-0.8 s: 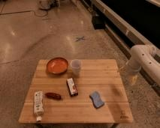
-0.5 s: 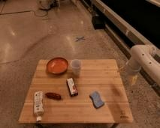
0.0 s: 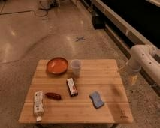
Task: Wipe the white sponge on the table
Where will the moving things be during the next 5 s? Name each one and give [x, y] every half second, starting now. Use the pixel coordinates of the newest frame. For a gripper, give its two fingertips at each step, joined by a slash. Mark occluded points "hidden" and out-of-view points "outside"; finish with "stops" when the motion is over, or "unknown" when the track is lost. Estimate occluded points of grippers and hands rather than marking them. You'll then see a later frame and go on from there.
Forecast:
blue sponge: [97, 100] [97, 100] [97, 100] [97, 100] [97, 100] [97, 100] [97, 100] [97, 100] [97, 100] [97, 99] [100, 96]
robot's right gripper: [129, 84]/[116, 72] [129, 84]/[116, 72] [129, 84]/[116, 72] [129, 84]/[116, 72] [122, 89]/[107, 78] [115, 95]/[99, 87] [110, 97]/[93, 92] [106, 98]/[89, 94] [102, 98]/[86, 95] [97, 96]/[89, 95] [96, 92]/[95, 92]

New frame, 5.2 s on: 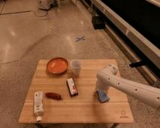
blue sponge: [102, 94] [110, 95] [114, 101] [108, 106] [98, 107] [92, 104] [89, 100] [89, 95] [94, 90] [103, 88] [109, 95]
robot's right gripper: [99, 90]/[98, 90] [107, 91]/[106, 91] [110, 97]/[109, 97] [104, 101]/[103, 101] [95, 102]/[94, 102] [88, 99]/[87, 99] [84, 96]/[83, 96] [84, 91]/[83, 91] [90, 85]/[89, 85] [99, 83]/[98, 83] [108, 92]/[102, 91]

